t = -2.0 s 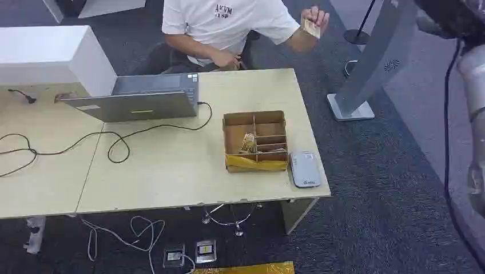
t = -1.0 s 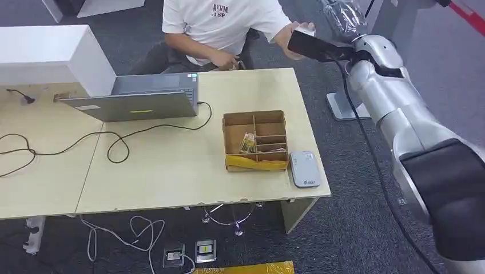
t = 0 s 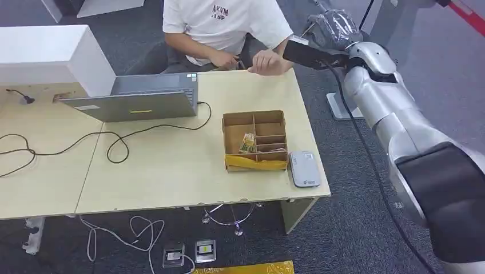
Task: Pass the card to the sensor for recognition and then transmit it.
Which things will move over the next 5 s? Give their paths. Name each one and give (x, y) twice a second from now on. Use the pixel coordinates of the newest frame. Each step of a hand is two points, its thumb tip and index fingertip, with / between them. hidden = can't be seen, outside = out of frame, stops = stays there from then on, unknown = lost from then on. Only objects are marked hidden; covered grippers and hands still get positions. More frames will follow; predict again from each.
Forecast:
beige printed card: (308, 30) (322, 59) (336, 89) (333, 112) (325, 133) (325, 141) (322, 146) (317, 150) (312, 153) (309, 154) (318, 103)
right robot hand: (311, 33)/(310, 20) (323, 63)/(324, 51) (336, 94)/(338, 82) (333, 117)/(335, 105) (326, 137)/(329, 126) (324, 145)/(329, 134) (322, 150)/(327, 139) (318, 154)/(320, 144) (313, 158)/(314, 147) (310, 158)/(311, 147) (319, 108)/(321, 93)
human hand on the right: (256, 65)/(249, 70) (252, 77)/(244, 82) (248, 90)/(240, 94) (247, 93)/(239, 97) (248, 94)/(239, 99) (248, 94)/(240, 100) (248, 95)/(240, 100) (248, 95)/(241, 101) (249, 95)/(241, 101) stops

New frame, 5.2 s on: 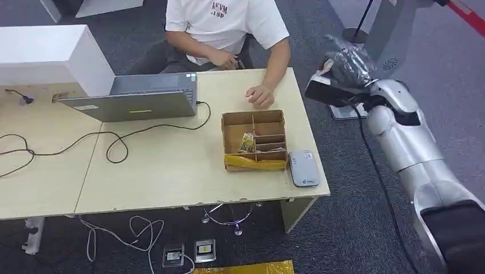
beige printed card: (325, 69) (299, 26) (260, 55) hidden hidden hidden (233, 84) stops
right robot hand: (326, 74)/(328, 58) (301, 32)/(299, 14) (262, 59)/(257, 42) (263, 66)/(249, 35) (273, 89)/(263, 55) (282, 112)/(276, 74) (288, 133)/(285, 96) (290, 143)/(289, 110) (291, 145)/(292, 114) (282, 151)/(284, 124) (276, 151)/(277, 124)
human hand on the left: (237, 56)/(236, 64) (237, 56)/(235, 64) (237, 56)/(235, 64) (236, 56)/(234, 64) (236, 56)/(234, 65) (235, 57)/(233, 65) (235, 57)/(233, 66) (235, 57)/(233, 65) (219, 41)/(216, 47) (178, 1)/(174, 0) (166, 12)/(161, 14)
human hand on the right: (252, 92)/(246, 96) (269, 41)/(274, 53) (264, 51)/(254, 58) (258, 62)/(254, 67) (251, 74)/(246, 81) (244, 86)/(239, 95) (239, 93)/(234, 103) (239, 93)/(234, 103) (240, 94)/(235, 104) (240, 98)/(238, 107) (241, 90)/(244, 101)

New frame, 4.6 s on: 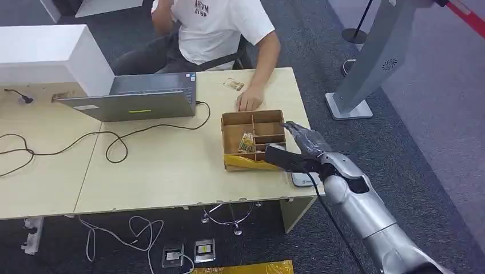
thin pale card: (271, 151) hidden hidden hidden hidden hidden (269, 143) (277, 90) (286, 23) (256, 31) (252, 36)
right robot hand: (280, 151)/(283, 125) (275, 151)/(276, 124) (270, 150)/(270, 123) (269, 151)/(268, 124) (269, 151)/(268, 128) (269, 150)/(268, 132) (269, 149)/(268, 137) (278, 95)/(278, 82) (290, 29)/(289, 12) (258, 36)/(258, 21) (255, 42)/(253, 25)
human hand on the left: (171, 2)/(166, 0) (164, 15)/(159, 18) (157, 27)/(153, 34) (152, 31)/(148, 41) (149, 36)/(144, 45) (147, 39)/(142, 46) (144, 43)/(140, 47) (145, 44)/(140, 50) (146, 44)/(142, 52) stops
human hand on the right: (239, 100)/(237, 110) (241, 88)/(246, 98) (242, 79)/(253, 89) (242, 79)/(253, 89) (242, 68)/(252, 78) (242, 51)/(250, 59) (242, 34)/(247, 41) (242, 37)/(248, 42) (243, 46)/(249, 48) (247, 32)/(263, 36) (251, 30)/(258, 42)

